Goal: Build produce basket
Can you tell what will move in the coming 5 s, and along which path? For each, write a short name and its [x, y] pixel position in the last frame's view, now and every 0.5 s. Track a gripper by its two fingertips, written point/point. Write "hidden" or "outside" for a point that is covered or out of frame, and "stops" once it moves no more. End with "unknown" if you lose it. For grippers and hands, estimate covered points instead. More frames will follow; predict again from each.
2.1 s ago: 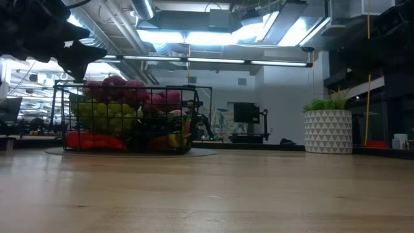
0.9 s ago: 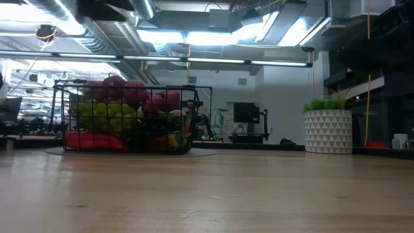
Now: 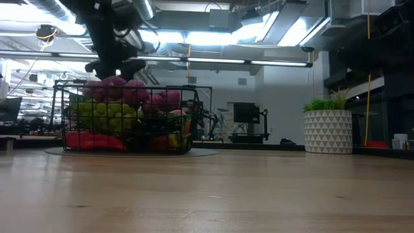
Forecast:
black wire produce basket: [127, 118] [127, 118] [127, 118] [127, 118] [127, 118] [128, 118] [127, 118] [118, 118] stops
round gray placemat: [131, 152] [131, 152] [131, 152] [131, 152] [130, 152] [127, 153] [124, 153] [120, 152] stops
robot's left gripper: [120, 92]/[131, 93] [118, 85]/[129, 85] [108, 88]/[119, 89] [116, 88]/[119, 88] [128, 67]/[128, 67] [121, 87]/[121, 87] [119, 97]/[119, 97] [118, 97]/[118, 98] [114, 94]/[112, 98] [128, 82]/[125, 86] [118, 88]/[113, 89]

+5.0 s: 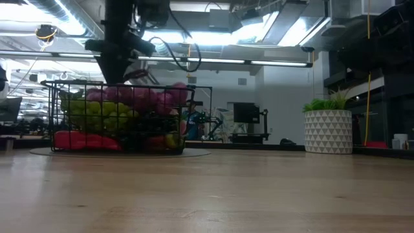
bunch of red onions: [136, 97] [136, 98] [136, 96] [134, 83] [127, 60] [124, 70] [127, 75] [129, 87] stops
robot's left gripper: [118, 88]/[113, 89] [118, 96]/[111, 97] [117, 102]/[111, 103] [118, 82]/[118, 82] [118, 59]/[118, 58] [110, 75]/[110, 74] [122, 78]/[121, 76] [112, 72]/[110, 67] [132, 27]/[131, 19] [80, 64]/[85, 65] [63, 90]/[69, 92]

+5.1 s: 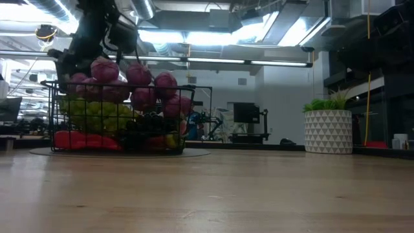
bunch of red onions: [129, 87] [135, 87] stops
black wire produce basket: [118, 118] [124, 118] stops
round gray placemat: [120, 152] [128, 153] stops
robot's left gripper: [62, 91]/[68, 94] [80, 100]/[85, 102] [93, 65]/[97, 63] [93, 36]/[93, 30] [119, 9]/outside [121, 40]/[115, 31] [112, 51]/[106, 44] [108, 61]/[102, 54] [104, 53]/[97, 45] [97, 38]/[87, 29] [98, 40]/[88, 33]

